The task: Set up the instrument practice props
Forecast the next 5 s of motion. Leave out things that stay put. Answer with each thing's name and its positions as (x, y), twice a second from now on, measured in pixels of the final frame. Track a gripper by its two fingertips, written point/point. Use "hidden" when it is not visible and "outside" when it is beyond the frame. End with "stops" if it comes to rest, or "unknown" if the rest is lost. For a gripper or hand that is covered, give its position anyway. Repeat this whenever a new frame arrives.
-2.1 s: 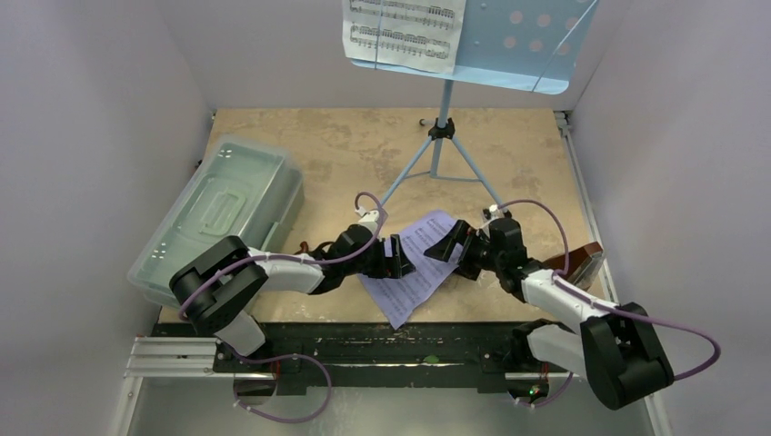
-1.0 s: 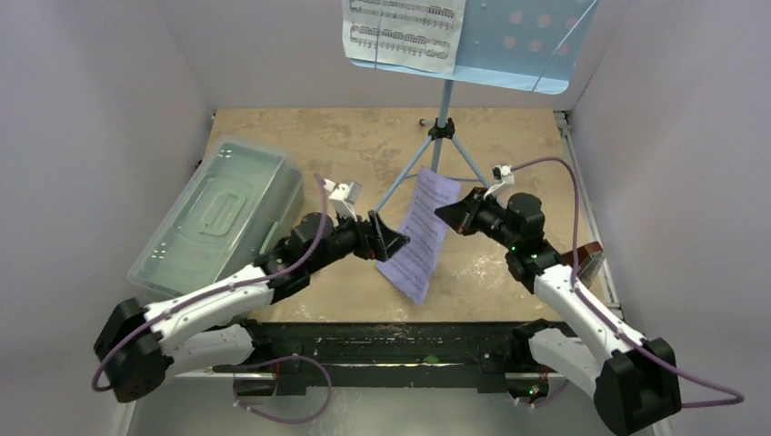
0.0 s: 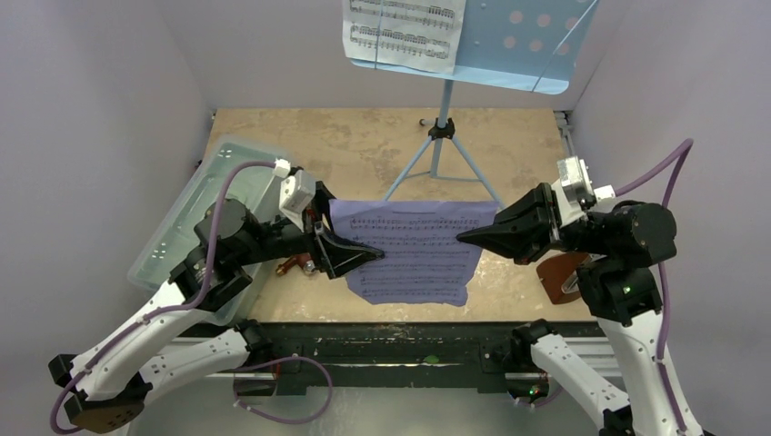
purple sheet music page: (411, 251) (400, 253) (390, 232) (412, 198) (430, 118) (450, 65) (464, 38) (480, 34) (482, 22) (486, 13) (489, 23)
robot's left gripper: (379, 225)/(383, 250) (373, 209)/(374, 210) (384, 208)/(385, 209) (401, 174)/(401, 175) (402, 88)/(403, 89) (432, 30)/(434, 31) (458, 3)/(459, 4) outside outside outside outside
robot's right gripper: (458, 229)/(458, 228) (475, 174)/(502, 161) (517, 97)/(550, 104) (563, 15)/(585, 26) (555, 19)/(565, 24) (560, 17)/(561, 18) (559, 21)/(560, 21) (558, 19)/(559, 19) (556, 18)/(557, 19) stops

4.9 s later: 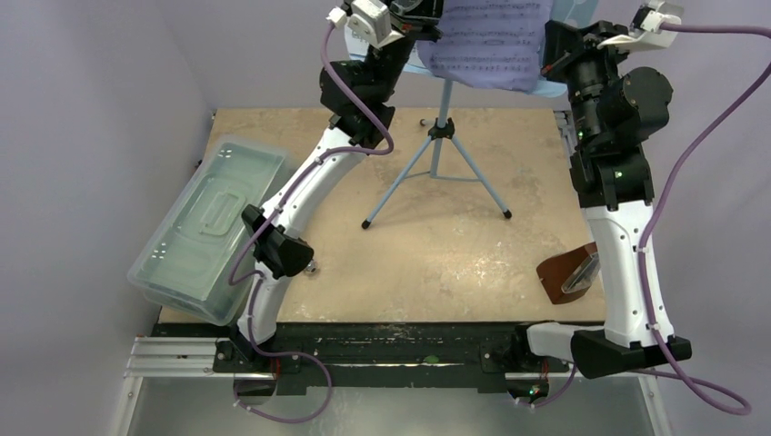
purple sheet music page: (488, 23) (500, 24) (499, 25) (508, 14) (514, 13) (515, 14) (516, 18) (519, 20) (515, 33) stops
robot's left gripper: outside outside outside outside outside outside outside outside outside outside outside/(491, 2)
robot's right gripper: (551, 20)/(552, 21) (546, 24)/(547, 24) (537, 25)/(538, 24) (532, 25)/(533, 25) (531, 25)/(532, 25) (525, 28)/(534, 26) (515, 35)/(538, 31) (529, 34)/(533, 33) (526, 37)/(527, 37) (507, 43)/(534, 35) (510, 48)/(552, 42)

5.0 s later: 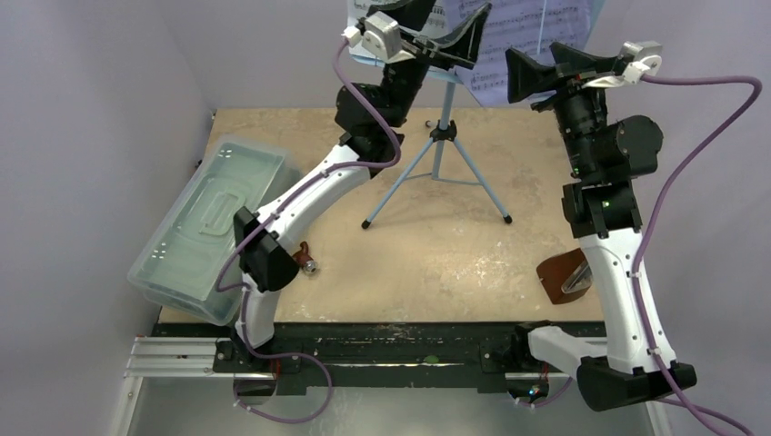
brown wooden metronome: (570, 272) (570, 272) (570, 272) (570, 272) (570, 272) (569, 272) (566, 269) (514, 249) (426, 244) (414, 243) (413, 243)
robot's left gripper: outside/(487, 1) outside/(392, 6) (375, 129)/(410, 139) (343, 158)/(380, 174) (347, 172)/(380, 192) (344, 170)/(378, 191) (347, 171)/(381, 192) (341, 167)/(375, 184) (336, 164)/(370, 179) stops
robot's right gripper: (512, 48)/(554, 42) (541, 79)/(587, 79) (534, 166)/(574, 180) (558, 196)/(591, 224) (588, 223)/(611, 259) (571, 245)/(590, 276) (572, 248)/(585, 266) (516, 230)/(535, 244) (418, 226)/(444, 236) (394, 240)/(429, 235) (410, 209)/(440, 190)

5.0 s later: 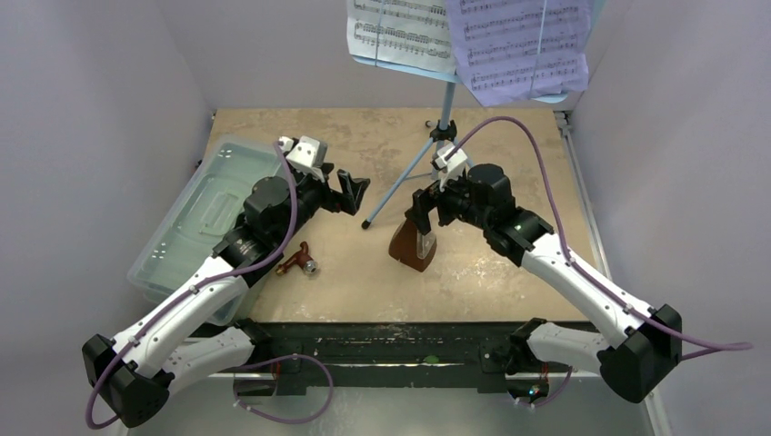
brown wooden metronome: (413, 243) (413, 243) (413, 243) (406, 247) (398, 250) (395, 249) (397, 247) (398, 246) (399, 246) (400, 248) (400, 253)
robot's left gripper: (333, 164)/(368, 178) (334, 165)/(368, 179) (336, 167)/(370, 181) (347, 184)/(379, 196) (373, 266)/(404, 279) (363, 260)/(395, 280) (363, 249)/(391, 274) (371, 252)/(394, 277) (376, 259)/(394, 277) (379, 262)/(393, 275) (375, 257)/(403, 280)
robot's right gripper: (407, 212)/(435, 191) (401, 226)/(424, 205) (404, 230)/(420, 215) (401, 225)/(419, 218) (395, 221)/(412, 221) (397, 222)/(413, 223) (400, 223)/(414, 224) (404, 223)/(416, 225) (406, 222)/(418, 224) stops

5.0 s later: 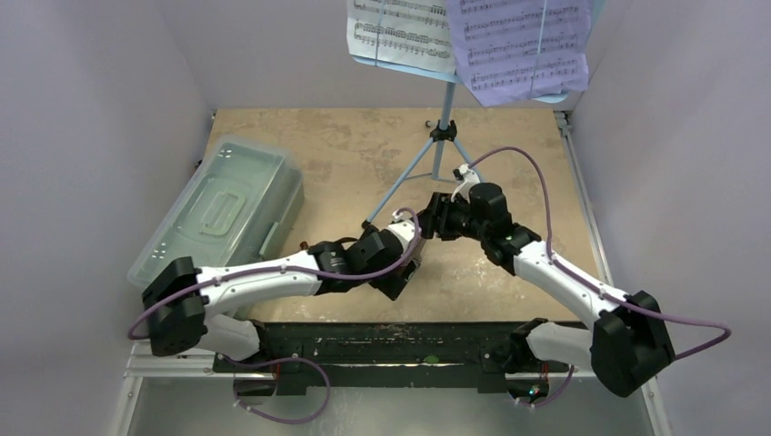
brown wooden metronome: (401, 253) (386, 260) (384, 261) (384, 261) (382, 261) (377, 250) (373, 256) (372, 237) hidden hidden hidden
robot's left gripper: (375, 259)/(402, 282) (340, 230)/(376, 240) (338, 223)/(377, 219) (367, 248)/(402, 239) (365, 250)/(397, 240) (364, 230)/(386, 230) (365, 234)/(384, 245) (363, 211)/(377, 231) (369, 188)/(384, 209) stops
robot's right gripper: (408, 225)/(424, 225) (380, 238)/(401, 232) (380, 232)/(412, 215) (428, 228)/(465, 219) (423, 236)/(458, 228) (406, 242)/(440, 231) (390, 261)/(404, 251) (385, 252)/(392, 244) (379, 235)/(385, 229) (381, 224)/(386, 219) (380, 220)/(381, 220)

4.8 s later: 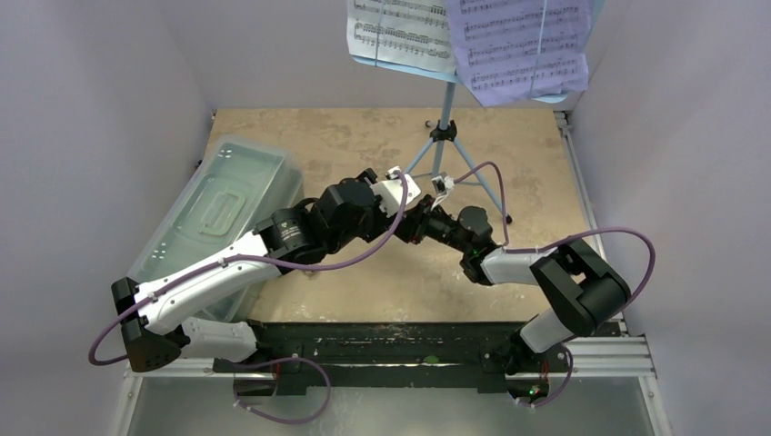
brown wooden metronome: hidden hidden hidden hidden (375, 254) (375, 254) (376, 253) (382, 249) (385, 246) (386, 244) (390, 241)
robot's left gripper: (369, 190)/(385, 211) (362, 191)/(379, 211) (361, 200)/(380, 216) (356, 229)/(378, 230) (354, 227)/(393, 224) (317, 198)/(359, 195) (304, 200)/(347, 197) (320, 218)/(359, 227) (331, 214)/(366, 233) (348, 210)/(373, 239) (366, 216)/(381, 251)
robot's right gripper: (382, 221)/(385, 219) (379, 221)/(379, 221) (387, 228)/(388, 231) (406, 231)/(429, 229) (389, 256)/(414, 241) (362, 238)/(393, 229) (368, 227)/(389, 220) (375, 236)/(390, 210) (376, 239)/(398, 213) (375, 247)/(400, 225) (397, 242)/(424, 221)

